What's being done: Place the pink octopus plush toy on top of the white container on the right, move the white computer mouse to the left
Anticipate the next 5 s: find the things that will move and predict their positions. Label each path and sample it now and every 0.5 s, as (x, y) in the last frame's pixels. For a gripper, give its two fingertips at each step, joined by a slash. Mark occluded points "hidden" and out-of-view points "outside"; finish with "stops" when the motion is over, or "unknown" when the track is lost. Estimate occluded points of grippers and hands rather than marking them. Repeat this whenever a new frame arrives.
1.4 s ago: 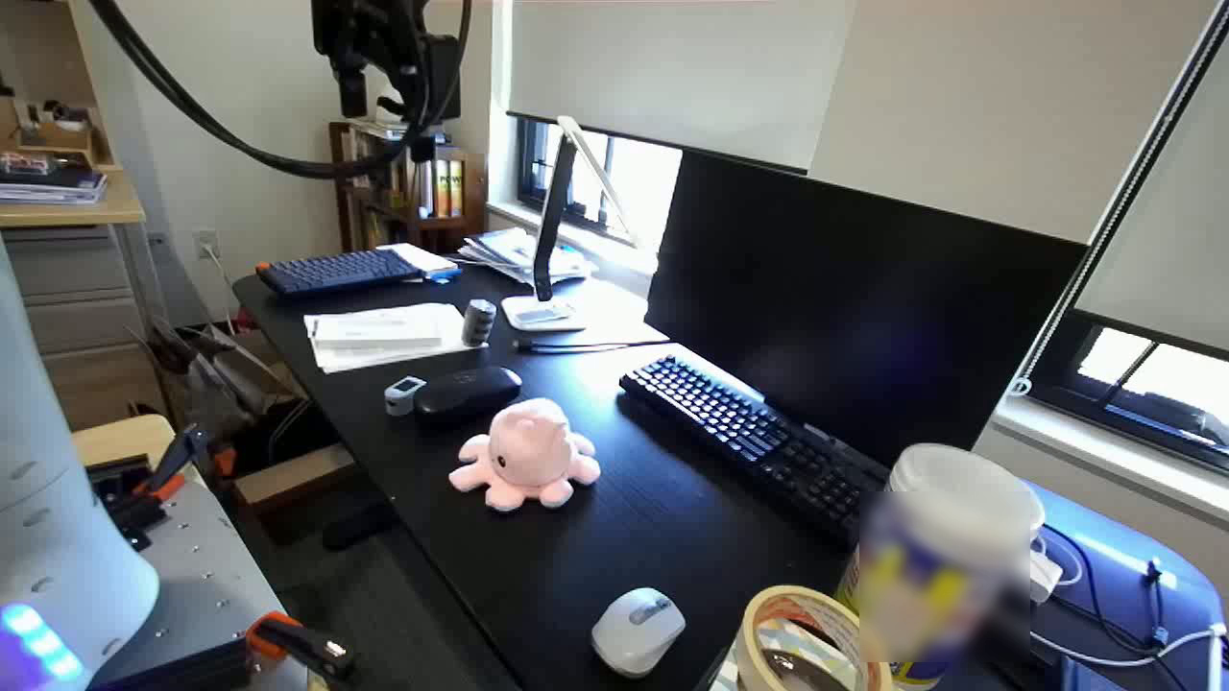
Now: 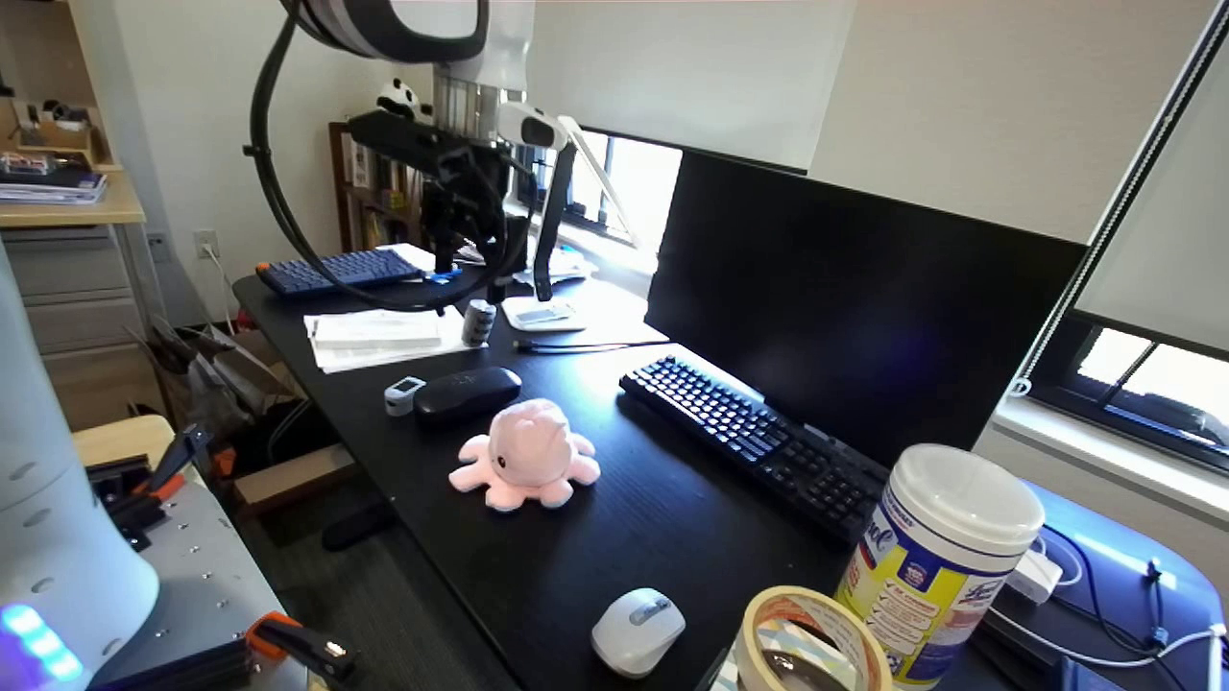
pink octopus plush toy: (526, 457) (526, 457) (526, 457) (526, 457) (528, 452) (532, 446) (593, 404) (705, 330) (817, 256) (916, 302) (1014, 367)
gripper: (492, 299)/(445, 272) (529, 359)/(488, 333) (537, 403)/(501, 374) (544, 433)/(517, 401) (550, 431)/(532, 403) (545, 423)/(538, 411) (558, 399)/(555, 396) (646, 323)/(642, 321) (826, 188)/(817, 188) (983, 199)/(972, 197) (1054, 307)/(1042, 304)

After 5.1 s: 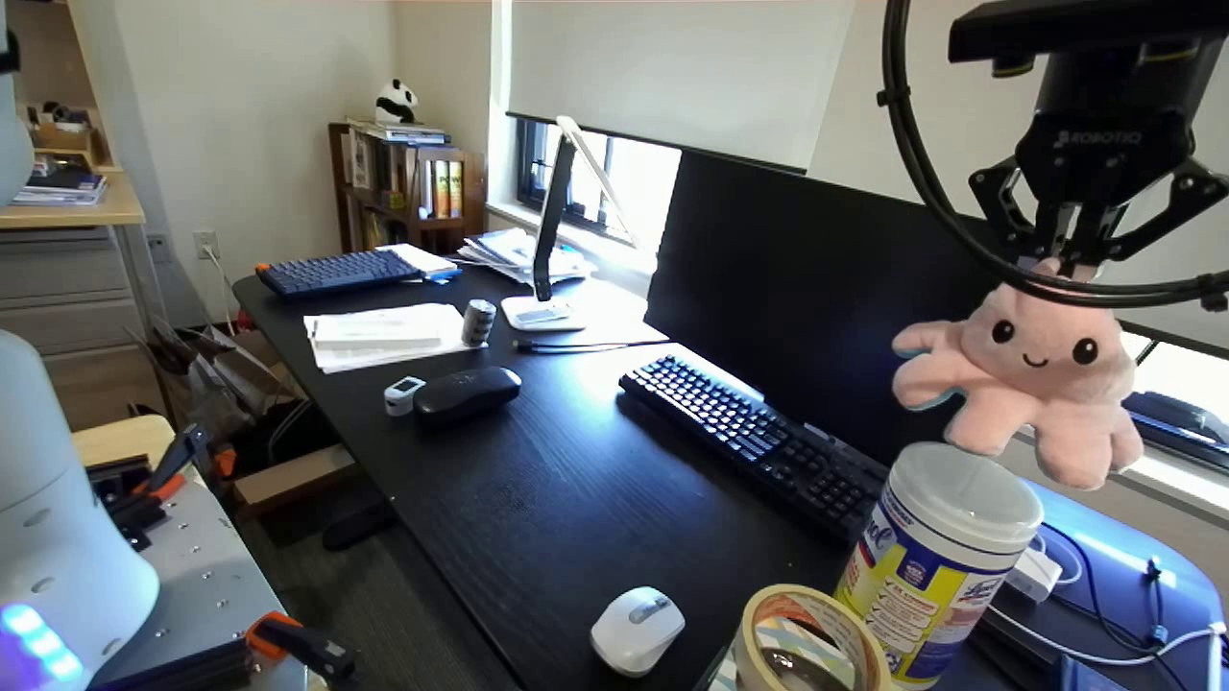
pink octopus plush toy: (1027, 376) (1010, 410) (992, 443) (989, 460) (995, 464) stops
gripper: (1052, 312)/(1040, 310) (1020, 341)/(1010, 338) (1008, 395)/(998, 392) (1021, 407)/(984, 394) (1150, 348)/(1030, 319) (1088, 120)/(941, 122) (789, 99)/(699, 95) (796, 110)/(705, 104) (692, 190)/(622, 170) (599, 229)/(537, 208) (600, 233)/(539, 211)

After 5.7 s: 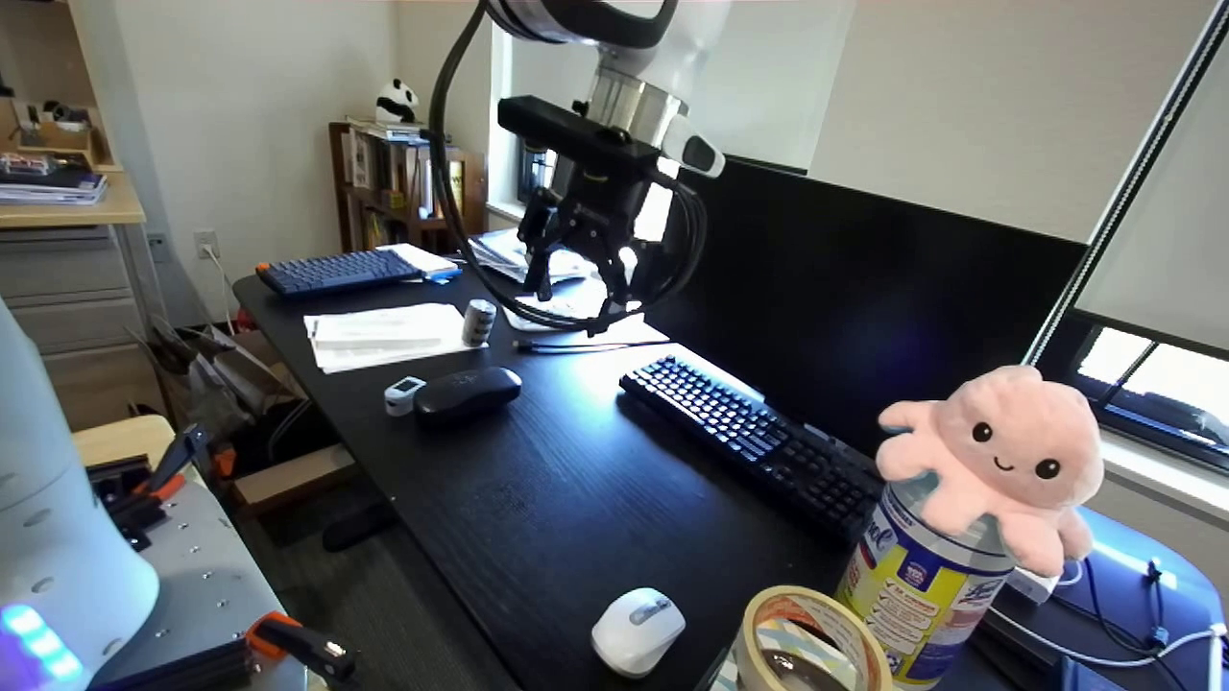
white computer mouse: (638, 632) (638, 632) (638, 632) (638, 632) (638, 632) (633, 627) (628, 622) (620, 610) (602, 546) (605, 487) (638, 478)
gripper: (597, 332)/(534, 294) (589, 392)/(521, 344) (592, 484)/(524, 437) (599, 504)/(539, 453) (624, 627)/(571, 552) (662, 635)/(610, 568) (666, 650)/(614, 584) (654, 632)/(616, 588) (627, 569)/(584, 537) (626, 452)/(579, 436) (684, 434)/(642, 409)

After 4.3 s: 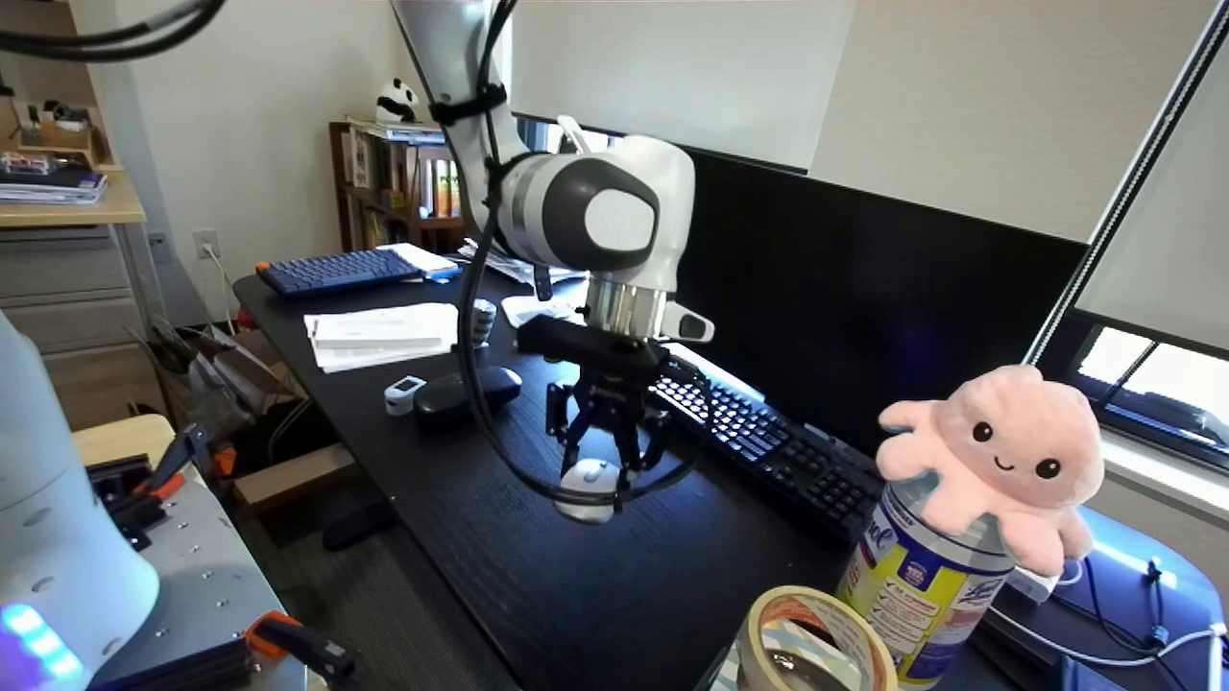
white computer mouse: (590, 491) (622, 482) (655, 473) (683, 464) (651, 451) (619, 439) (589, 423) (573, 384) (556, 346) (567, 340) (583, 354)
gripper: (619, 499)/(571, 480) (652, 426)/(608, 407) (724, 464)/(681, 433) (713, 481)/(672, 450) (660, 460)/(622, 434) (640, 434)/(602, 413) (604, 431)/(571, 407) (581, 334)/(551, 317) (574, 333)/(548, 316) (577, 349)/(563, 334) (599, 360)/(586, 348)

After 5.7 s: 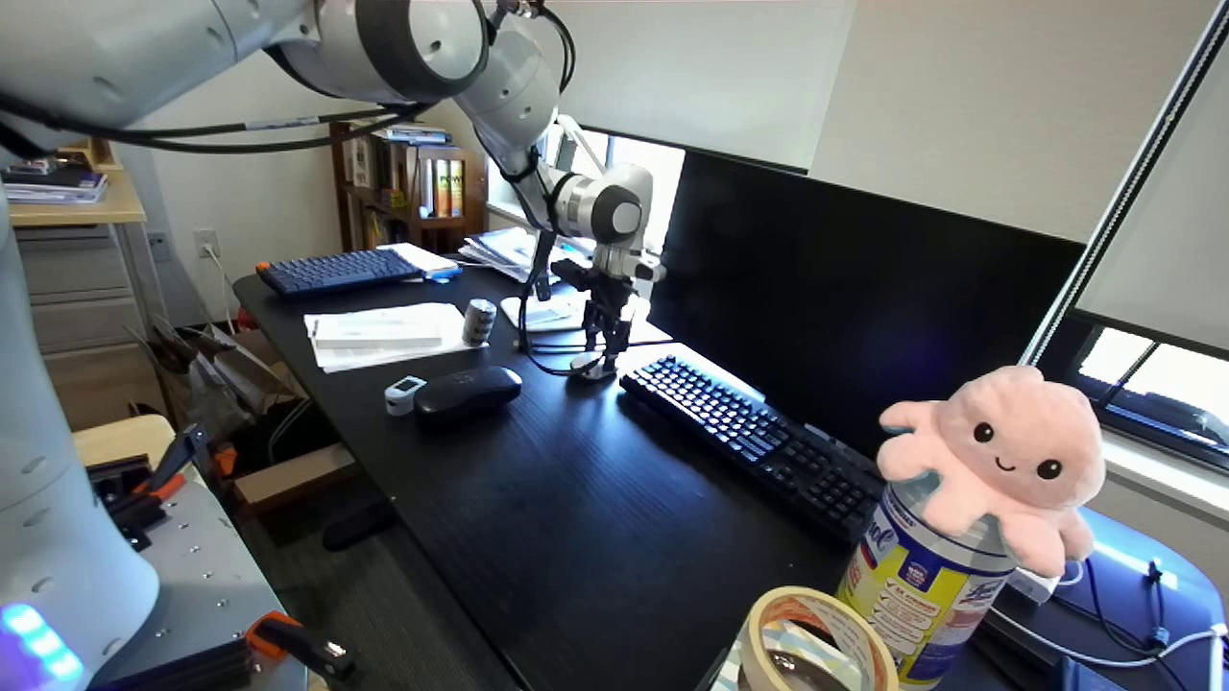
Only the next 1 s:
gripper: (607, 370)/(591, 355) (603, 365)/(584, 348) (569, 338)/(547, 323)

